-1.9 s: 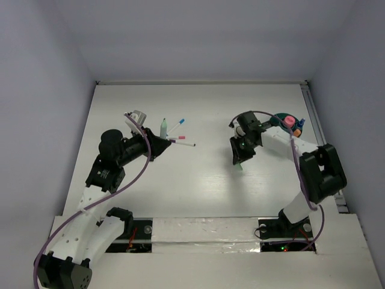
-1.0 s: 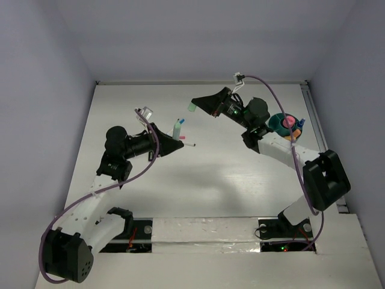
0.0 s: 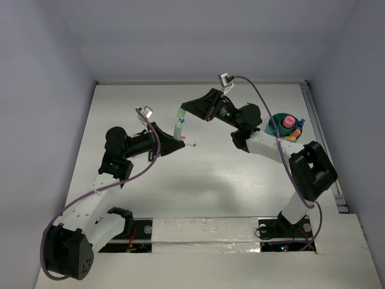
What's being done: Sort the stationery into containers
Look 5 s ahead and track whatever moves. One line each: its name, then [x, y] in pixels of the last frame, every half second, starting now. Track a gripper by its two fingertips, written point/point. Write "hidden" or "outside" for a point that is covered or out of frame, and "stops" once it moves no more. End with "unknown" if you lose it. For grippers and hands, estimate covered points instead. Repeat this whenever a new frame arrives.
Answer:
pale green highlighter: [177, 132] [178, 133] [179, 134] [179, 138] [180, 144] [181, 149] [183, 149] [185, 148] [222, 131] hidden hidden
pale green cap: [182, 112] [181, 117] [181, 122] [181, 127] [182, 133] [184, 137] [187, 138] [188, 137] [226, 123] hidden hidden
robot's left gripper: [184, 142]/[185, 143] [184, 142]/[185, 143] [184, 144]/[185, 145] [184, 146]/[185, 147] [185, 151]/[185, 152] [187, 155]/[187, 156] [187, 155]/[188, 156] [187, 146]/[189, 148] [181, 148]/[189, 157] [174, 149]/[186, 160] [176, 152]/[187, 165]
robot's right gripper: [182, 105]/[181, 104] [181, 109]/[180, 108] [179, 116]/[179, 115] [179, 122]/[178, 121] [174, 128]/[174, 127] [184, 136]/[185, 134] [185, 137]/[186, 135] [184, 135]/[186, 134] [214, 108]/[216, 108] [294, 114]/[298, 116] [300, 116]/[304, 119]

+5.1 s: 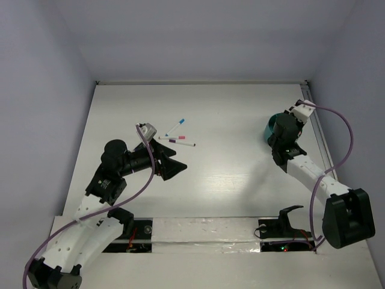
black highlighter with green cap: hidden hidden hidden hidden hidden hidden [152, 151] [152, 151] [152, 151] [159, 155] [187, 136]
robot's left gripper: [176, 152]/[187, 165] [177, 152]/[188, 164] [177, 152]/[188, 164] [176, 151]/[187, 163] [175, 150]/[187, 161] [166, 137]/[181, 145] [144, 121]/[165, 124] [136, 116]/[158, 120] [140, 118]/[161, 124] stops
robot's right gripper: [298, 116]/[302, 118] [295, 113]/[299, 115] [292, 123]/[296, 125] [294, 125]/[304, 132] [287, 113]/[293, 116] [218, 124]/[221, 123] [169, 140]/[180, 134] [148, 150]/[161, 144] [148, 147]/[158, 142] [151, 150]/[156, 147] [172, 146]/[177, 143]

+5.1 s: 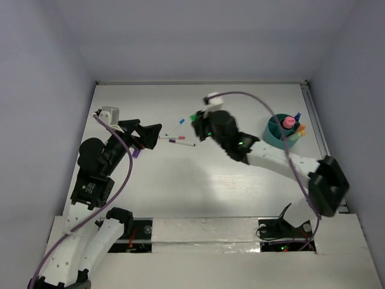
black highlighter with green cap: [198, 127] hidden hidden hidden hidden hidden hidden hidden [276, 121] stops
robot's left gripper: [140, 119]/[161, 123] [145, 121]/[165, 125] [146, 121]/[165, 126] [146, 121]/[165, 126] [146, 121]/[165, 126] [146, 121]/[165, 126] [145, 121]/[165, 126] [145, 121]/[165, 126] [130, 124]/[152, 121] [130, 150]/[145, 146] [132, 154]/[141, 153]
robot's right gripper: [194, 122]/[200, 120] [266, 113]/[272, 114] [273, 103]/[279, 105] [278, 100]/[284, 101] [277, 101]/[283, 102] [277, 105]/[283, 106] [277, 102]/[288, 105] [270, 99]/[270, 100] [193, 127]/[194, 127] [205, 136]/[207, 135] [206, 139]/[208, 138]

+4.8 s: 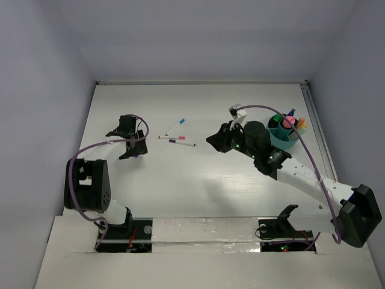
black highlighter with purple cap: [139, 148] [138, 140] [145, 127] [168, 128] [176, 131] [179, 137] [223, 118] [268, 110] hidden hidden hidden
robot's left gripper: [129, 156]/[142, 153] [136, 153]/[140, 152] [141, 134]/[145, 134] [165, 140]/[169, 141] [171, 143]/[175, 144] [175, 147]/[179, 149] [168, 142]/[185, 149] [165, 140]/[182, 147] [164, 140]/[182, 147] stops
robot's right gripper: [205, 139]/[207, 138] [204, 140]/[210, 138] [195, 148]/[208, 143] [180, 129]/[192, 126] [175, 127]/[184, 126] [175, 126]/[177, 125] [195, 113]/[196, 113] [272, 99]/[275, 100] [283, 104]/[285, 104] [277, 107]/[282, 108] [272, 102]/[276, 103]

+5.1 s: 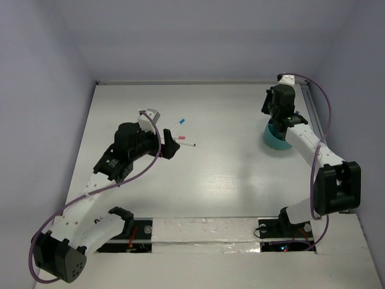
white pen with purple cap: [182, 143] [182, 143] [182, 143] [182, 145] [181, 147] [177, 149] [176, 150] [219, 141] [274, 129] hidden hidden
robot's left gripper: [161, 139]/[179, 145] [154, 137]/[170, 140] [147, 136]/[167, 137] [146, 135]/[166, 137] [136, 131]/[157, 131] [131, 129]/[152, 128] [129, 129]/[151, 128] [130, 129]/[152, 128] [135, 130]/[157, 131] stops
robot's right gripper: [265, 102]/[265, 102] [196, 134]/[205, 127] [183, 146]/[188, 139] [187, 152]/[189, 149] [176, 154]/[182, 147] [167, 148]/[170, 144] [167, 145]/[167, 145] [210, 103]/[210, 103] [284, 101]/[284, 101] [286, 109]/[286, 109] [286, 112]/[286, 112]

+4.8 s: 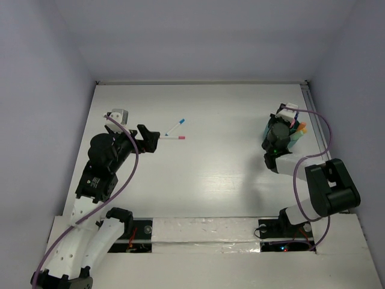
white pen with pink cap: [172, 137] [172, 137] [172, 137] [172, 137] [172, 138] [174, 143] [185, 155] [196, 162] [197, 162] [222, 139] [260, 104]
robot's right gripper: [286, 112]/[286, 112] [285, 113]/[290, 115] [275, 102]/[284, 105] [193, 112]/[198, 109] [172, 133]/[180, 125] [171, 143]/[172, 141] [191, 163]/[192, 161] [186, 161]/[192, 155] [187, 156]/[188, 155] [202, 139]/[202, 139] [281, 98]/[281, 98]

